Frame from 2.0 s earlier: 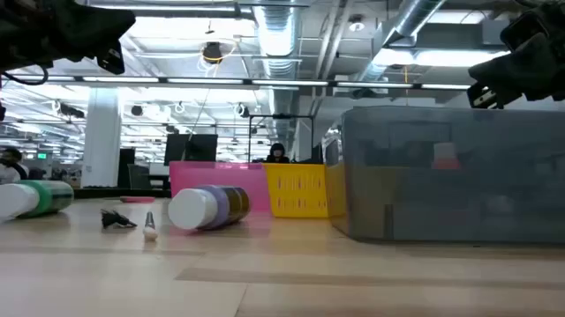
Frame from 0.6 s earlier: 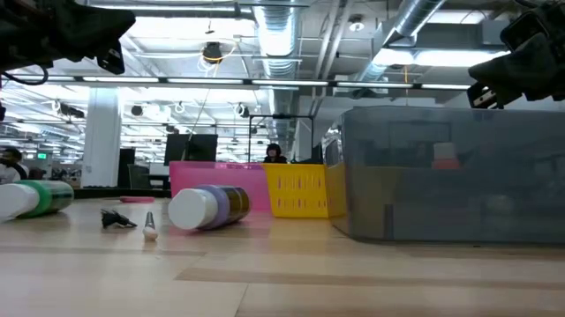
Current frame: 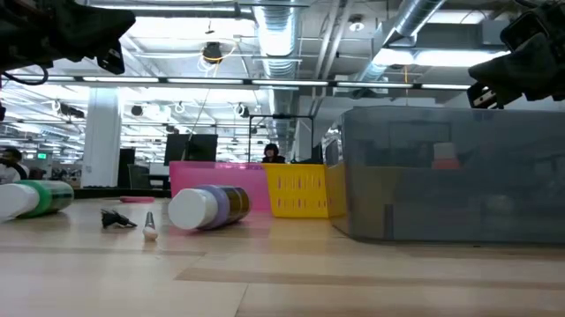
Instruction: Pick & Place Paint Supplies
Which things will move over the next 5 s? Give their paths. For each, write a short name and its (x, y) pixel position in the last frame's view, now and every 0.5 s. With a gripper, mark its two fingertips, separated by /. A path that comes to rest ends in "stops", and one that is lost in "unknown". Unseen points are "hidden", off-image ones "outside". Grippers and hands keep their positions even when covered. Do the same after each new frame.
robot's left gripper: (134, 18)/(134, 18) (134, 18)/(134, 18) (134, 18)/(134, 17) (132, 4)/(131, 4) outside (153, 2)/outside (180, 25)/(190, 29) (180, 41)/(191, 46) (183, 47)/(195, 52) stops
robot's right gripper: (470, 75)/(470, 75) (470, 75)/(470, 75) (463, 52)/(463, 52) outside outside outside (428, 25)/(435, 39) (470, 96)/(493, 93) (469, 164)/(500, 164) (480, 187)/(513, 186) (491, 207)/(524, 202)

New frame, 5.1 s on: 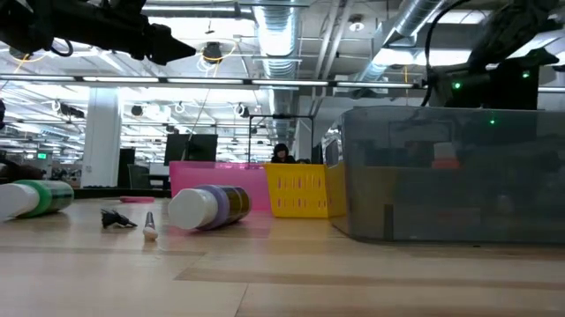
yellow paint bottle: (484, 204) (484, 204) (481, 198) (461, 157) (407, 83) (343, 51) (306, 64) (289, 67) (275, 57) stops
robot's left gripper: (184, 46)/(195, 51) (184, 47)/(195, 51) (185, 47)/(195, 51) (185, 47)/(195, 51) (194, 39)/(201, 41) (204, 19)/(204, 15) (245, 39)/(241, 30) (263, 47)/(254, 32) (261, 57)/(255, 43) (261, 55)/(256, 45) (260, 57)/(258, 53)
robot's right gripper: (492, 209)/(526, 203) (496, 213)/(527, 207) (500, 210)/(514, 206) (479, 163)/(492, 163) (406, 76)/(413, 81) (344, 60)/(346, 66) (323, 83)/(323, 90) (310, 77)/(308, 82) (298, 65)/(298, 70) (302, 67)/(301, 72) (302, 68)/(301, 73)

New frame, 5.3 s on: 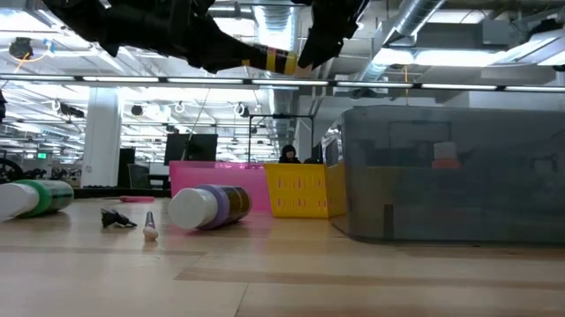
yellow paint bottle: (275, 61) (260, 89) (260, 71) (260, 58) (242, 1) hidden hidden hidden hidden hidden (329, 42)
robot's left gripper: (259, 60)/(258, 56) (249, 88)/(252, 86) (247, 75)/(246, 65) (247, 64)/(246, 51) (244, 5)/outside outside outside outside outside (251, 17)/outside (253, 39)/(247, 29)
robot's right gripper: (301, 67)/(300, 74) (309, 62)/(311, 67) (305, 52)/(307, 58) (270, 3)/(271, 8) outside outside outside outside outside outside (325, 3)/(327, 7)

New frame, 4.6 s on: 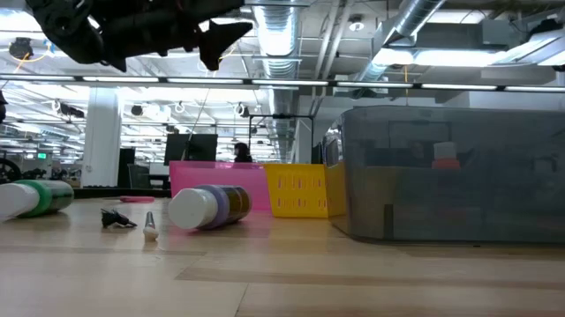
yellow paint bottle: hidden (329, 42) (337, 72) (347, 110) (345, 137) (327, 145) (322, 149) (338, 158) (354, 168) (364, 173) (364, 173)
robot's left gripper: (252, 25)/(244, 4) (253, 41)/(248, 31) (253, 43)/(249, 36) (253, 46)/(250, 39) (253, 47)/(250, 40) (253, 48)/(250, 41) stops
robot's right gripper: outside (332, 15)/(333, 20) (352, 62)/(351, 68) (346, 93)/(346, 98) (341, 121)/(342, 125) (320, 118)/(321, 124) (329, 122)/(332, 127) (339, 135)/(342, 139) (346, 149)/(348, 152) (344, 150)/(348, 154) (330, 102)/(336, 114)

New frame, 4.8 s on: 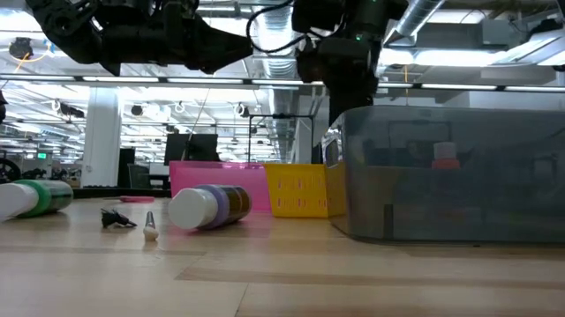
orange paint bottle: (446, 181) (446, 181) (446, 181) (446, 181) (446, 181) (446, 181) (446, 181) (439, 171) (419, 142) (391, 99) (361, 71)
robot's right gripper: (332, 136)/(338, 144) (368, 103)/(376, 109) (423, 138)/(436, 141) (426, 153)/(441, 155) (433, 153)/(448, 155) (437, 153)/(450, 155) (441, 154)/(448, 155) (436, 153)/(443, 154) (415, 108)/(420, 113) (401, 82)/(406, 90) (366, 29)/(370, 42)

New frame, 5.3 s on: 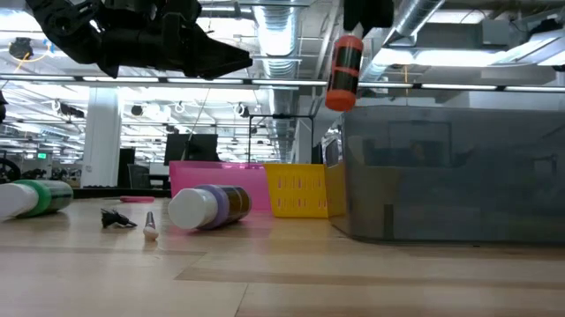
orange paint bottle: (346, 67) (351, 87) (359, 113) (362, 122) (361, 123) (371, 143) (373, 154) (372, 157) (369, 160) (367, 168) (372, 173)
robot's right gripper: (349, 34)/(352, 45) (356, 60)/(359, 68) (362, 84)/(365, 91) (363, 93)/(366, 99) (359, 91)/(362, 98) (365, 110)/(368, 116) (370, 127)/(373, 132) (364, 127)/(367, 132) (362, 127)/(366, 133) (358, 124)/(364, 134) (381, 110)/(388, 118)

